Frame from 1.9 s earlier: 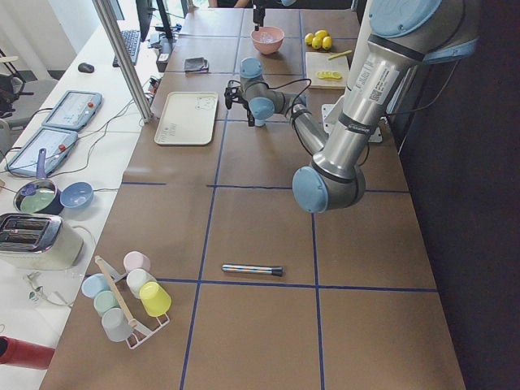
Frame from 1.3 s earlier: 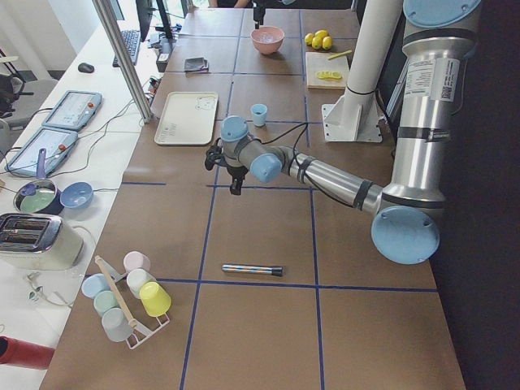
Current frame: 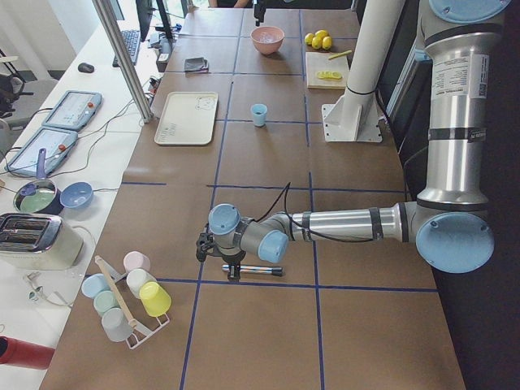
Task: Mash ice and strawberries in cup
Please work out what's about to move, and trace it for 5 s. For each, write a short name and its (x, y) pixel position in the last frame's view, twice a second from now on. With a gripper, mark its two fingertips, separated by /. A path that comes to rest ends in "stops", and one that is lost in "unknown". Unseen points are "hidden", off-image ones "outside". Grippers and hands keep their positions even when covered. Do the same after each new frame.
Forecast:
steel muddler with black tip: (252, 270) (252, 270) (252, 270) (252, 270) (252, 270) (251, 268) (247, 250) (253, 186) (258, 129) (257, 104) (255, 79)
robot's left gripper: (237, 277)/(239, 260) (229, 273)/(230, 257) (234, 274)/(236, 258) (239, 274)/(241, 258) (241, 276)/(242, 262) (242, 274)/(243, 266) (237, 255)/(238, 248) (235, 187)/(238, 181) (251, 119)/(255, 114) (247, 79)/(252, 75) (250, 69)/(255, 67)

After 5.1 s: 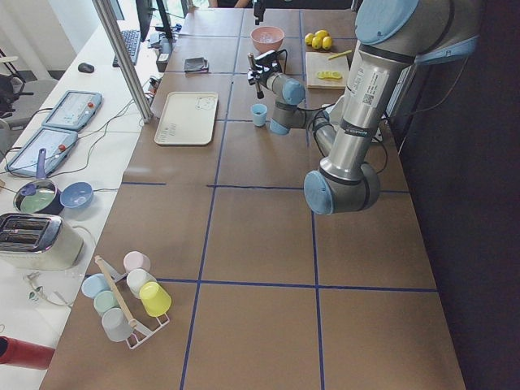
steel muddler with black tip: (255, 76) (256, 82) (257, 87) (258, 92) (258, 94) (257, 87) (256, 80) (254, 77) (247, 85) (233, 116) (231, 155)
robot's left gripper: (251, 70)/(256, 67) (252, 75)/(257, 73) (252, 78)/(257, 76) (254, 85)/(258, 83) (255, 89)/(260, 86) (256, 88)/(261, 86) (257, 77)/(262, 74) (250, 66)/(255, 64) (243, 77)/(247, 75) (226, 104)/(231, 101) (212, 156)/(217, 151)

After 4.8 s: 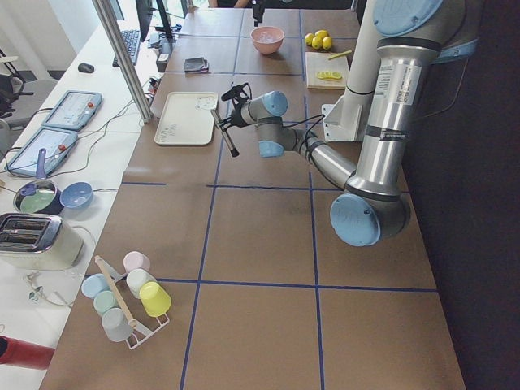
steel muddler with black tip: (225, 132) (237, 181) (249, 229) (255, 259) (253, 263) (252, 264) stops
robot's left gripper: (217, 129)/(222, 125) (218, 187)/(222, 181) (240, 247)/(241, 240) (245, 264)/(246, 257) (243, 267)/(245, 260) (245, 273)/(246, 266) (241, 270)/(242, 263) stops

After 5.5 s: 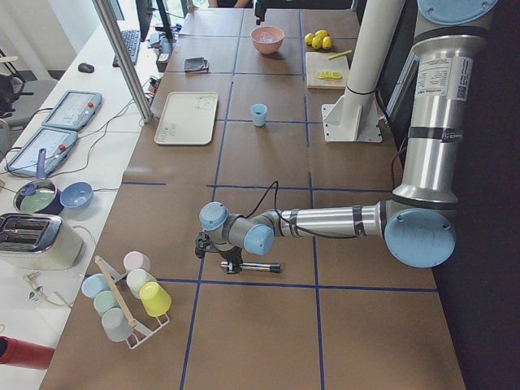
robot's left gripper: (240, 270)/(241, 262) (237, 272)/(240, 252) (228, 254)/(234, 230) (219, 271)/(229, 245) (226, 283)/(237, 255) (230, 276)/(237, 247) (237, 259)/(244, 231) (246, 258)/(252, 230) (253, 258)/(259, 230) stops
robot's right gripper: (258, 27)/(262, 24) (258, 27)/(262, 24) (258, 26)/(262, 23) (260, 23)/(262, 19) (264, 11)/(263, 4) (268, 5)/outside (268, 5)/outside (269, 6)/outside (269, 7)/(268, 1) stops

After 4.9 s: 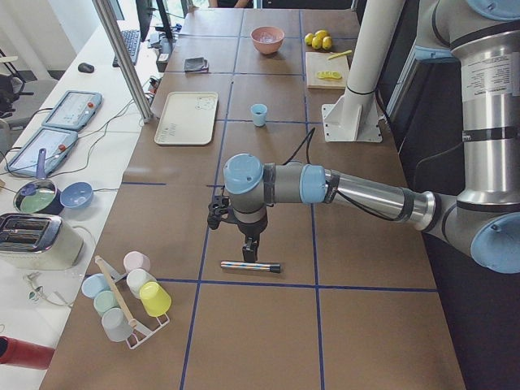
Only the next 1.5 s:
robot's left gripper: (254, 258)/(260, 231) (255, 260)/(261, 232) (258, 265)/(263, 236) (260, 268)/(264, 240)

